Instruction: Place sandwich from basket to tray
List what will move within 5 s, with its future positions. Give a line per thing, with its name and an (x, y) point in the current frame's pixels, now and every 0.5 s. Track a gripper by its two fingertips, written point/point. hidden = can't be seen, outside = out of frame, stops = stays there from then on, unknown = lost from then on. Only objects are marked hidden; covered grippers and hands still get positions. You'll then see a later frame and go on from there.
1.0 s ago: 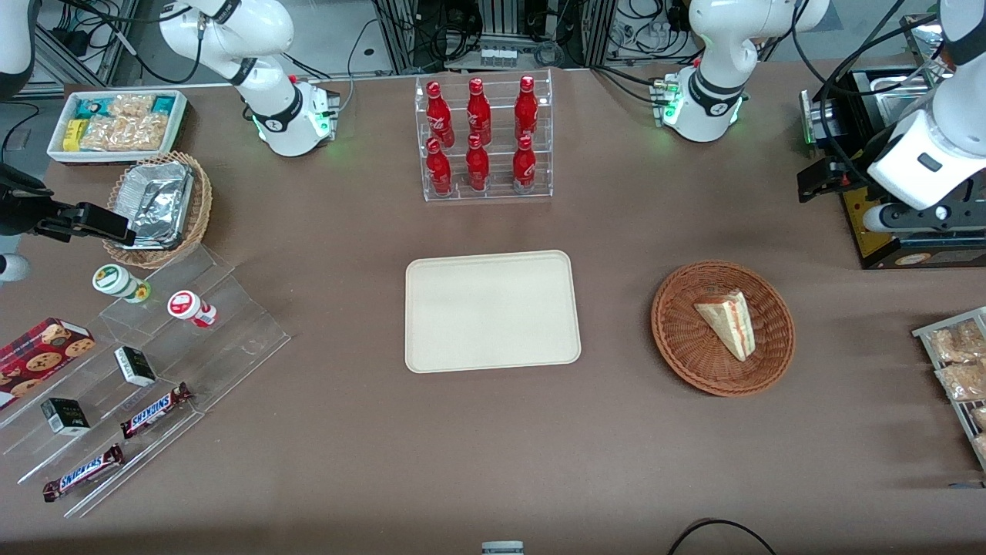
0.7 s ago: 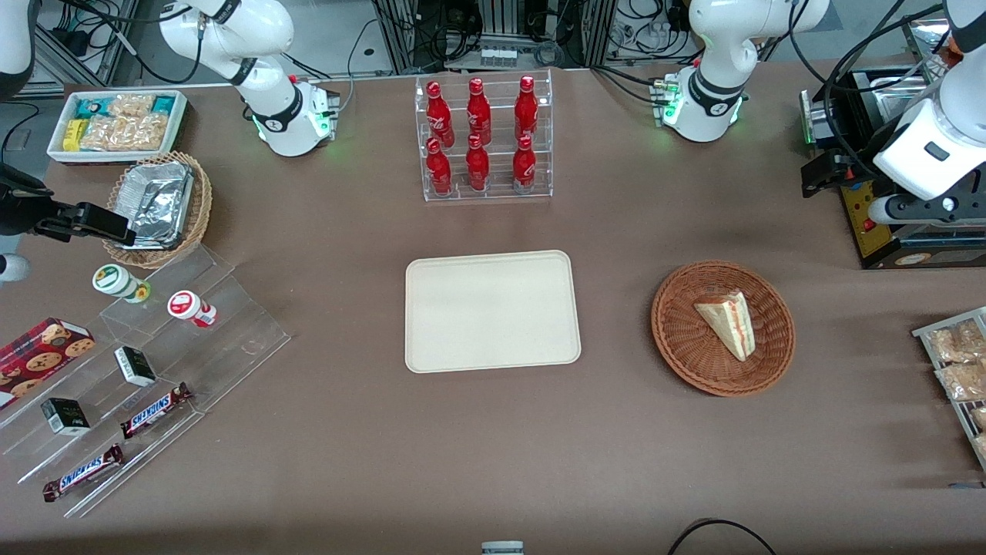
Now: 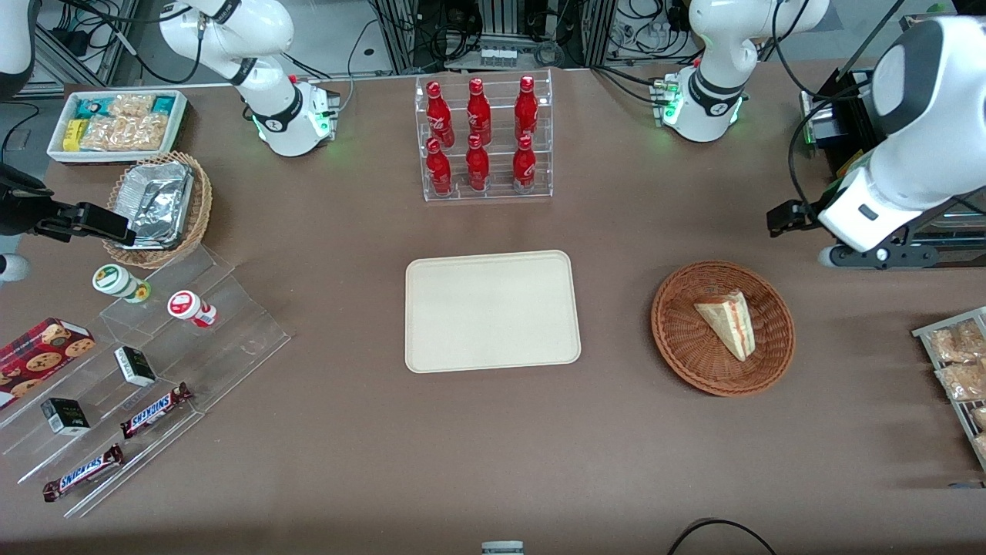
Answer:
triangular sandwich: (727, 322) (727, 322) (727, 322) (727, 322) (727, 322) (727, 322) (725, 322) (723, 321) (699, 319) (631, 314) (585, 312)
gripper: (775, 231)/(831, 231) (753, 254)/(805, 254) (752, 273)/(800, 268) (741, 295)/(780, 278) (728, 313)/(762, 290) (719, 318)/(751, 295) (713, 320)/(743, 297) (720, 314)/(732, 306) (712, 304)/(719, 301) (630, 289)/(637, 288) (558, 289)/(565, 289)

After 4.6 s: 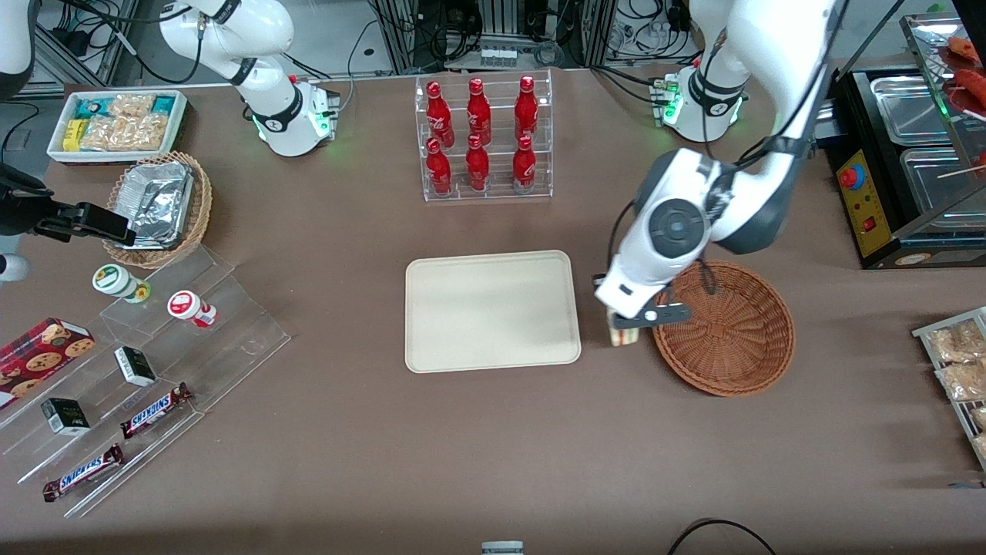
triangular sandwich: (622, 313) (580, 312) (537, 311) (495, 310) stops
gripper: (619, 289)/(626, 288) (550, 288)/(557, 287) (506, 289)/(513, 288) (490, 291)/(497, 290) (489, 293)/(495, 292) (475, 296)/(505, 291) (466, 287)/(509, 280) (510, 295)/(556, 284) (580, 308)/(629, 300) (655, 293)/(708, 290) (735, 257)/(792, 259)

